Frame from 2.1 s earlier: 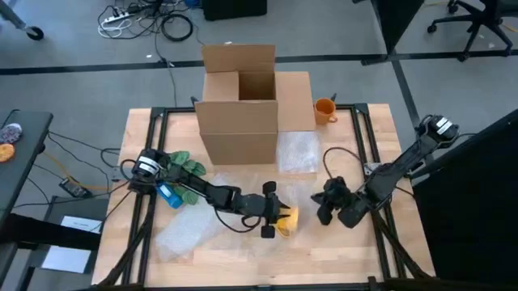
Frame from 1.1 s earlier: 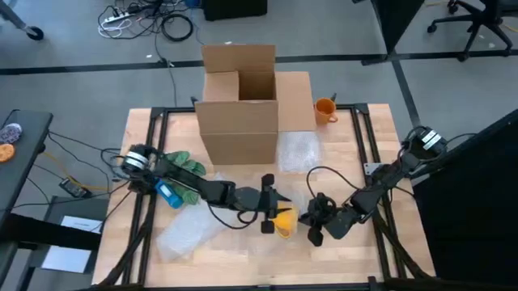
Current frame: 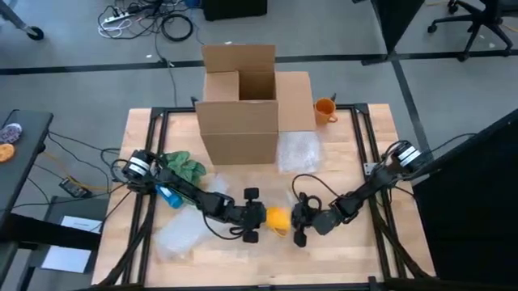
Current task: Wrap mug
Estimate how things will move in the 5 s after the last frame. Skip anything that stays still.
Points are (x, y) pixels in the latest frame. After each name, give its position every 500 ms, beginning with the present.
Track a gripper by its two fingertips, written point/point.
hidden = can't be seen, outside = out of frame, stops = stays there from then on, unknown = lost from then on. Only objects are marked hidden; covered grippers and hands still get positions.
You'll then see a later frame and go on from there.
right gripper: (288, 216)/(288, 222) (290, 218)/(290, 225) (293, 221)/(293, 229) (296, 224)/(296, 232) (296, 223)/(295, 231) (292, 220)/(291, 228) (292, 221)/(291, 229) (297, 223)/(296, 231) (310, 222)/(310, 229) (317, 202)/(316, 209) (295, 220)/(294, 227)

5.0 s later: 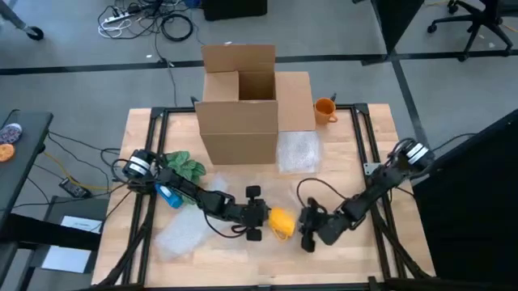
right gripper: (295, 220)/(294, 227) (287, 216)/(287, 223) (299, 225)/(299, 232) (309, 227)/(309, 233) (306, 227)/(306, 230) (306, 222)/(305, 225) (298, 219)/(297, 222) (287, 219)/(287, 222) (292, 227)/(292, 229) (304, 228)/(304, 231) (296, 227)/(296, 230)

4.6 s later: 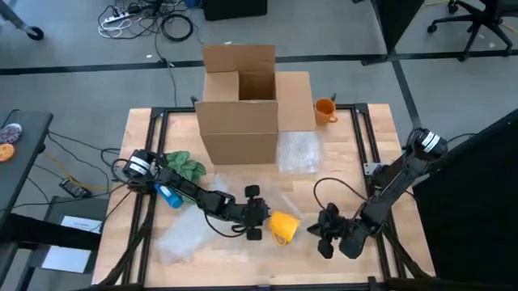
right gripper: (307, 228)/(307, 230) (294, 227)/(294, 230) (291, 229)/(291, 232) (291, 225)/(291, 228) (287, 223)/(287, 226) (294, 231)/(294, 233) (294, 225)/(293, 228) stops

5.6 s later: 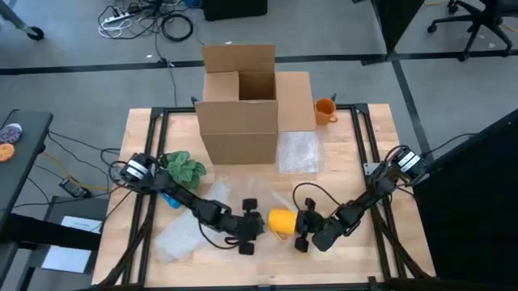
left gripper: (265, 223)/(265, 231) (271, 225)/(270, 234) (272, 225)/(272, 234) (273, 225)/(272, 234) (274, 225)/(273, 234) (273, 224)/(272, 233) (273, 218)/(272, 228) (274, 215)/(274, 224) stops
right gripper: (291, 221)/(290, 226) (291, 225)/(290, 230) (292, 226)/(291, 231) (293, 228)/(293, 232) (295, 229)/(294, 234) (290, 222)/(289, 227) (291, 219)/(290, 224) (303, 223)/(302, 227) (307, 230)/(307, 234) (299, 227)/(298, 232) (293, 219)/(292, 224)

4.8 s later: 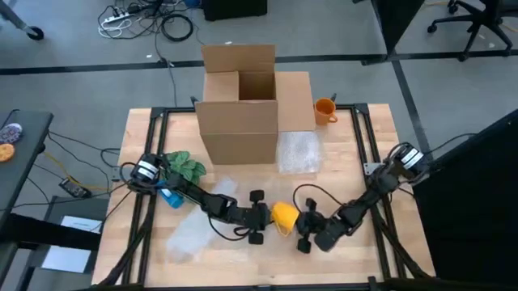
bubble wrap sheet: (240, 218) (241, 221) (242, 225) (244, 228) (246, 234) stops

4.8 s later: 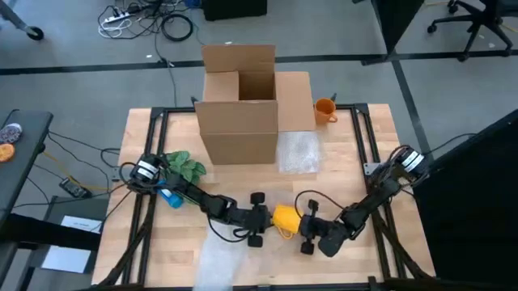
yellow mug: (287, 219) (287, 220) (287, 220) (285, 221) (285, 222) (293, 220) (302, 219) (311, 205) (327, 205) (329, 211) (323, 214)
bubble wrap sheet: (248, 236) (248, 236) (247, 236) (244, 234) (243, 232) (250, 233) (257, 234) (271, 213) (283, 207) (280, 218) (272, 226)
left gripper: (275, 216)/(274, 225) (275, 216)/(274, 225) (275, 216)/(274, 225) (274, 218)/(273, 227) (270, 217)/(270, 227) (255, 207)/(254, 216) (239, 197)/(238, 205) (221, 193)/(219, 200) (229, 202)/(228, 209) (227, 208)/(227, 216) (215, 209)/(216, 217)
right gripper: (295, 221)/(294, 227) (305, 213)/(303, 221) (311, 207)/(308, 217) (300, 210)/(297, 220) (293, 213)/(291, 223) (304, 212)/(302, 220) (314, 212)/(313, 217) (327, 199)/(327, 203) (343, 192)/(343, 197) (343, 197)/(343, 202) (335, 202)/(335, 207)

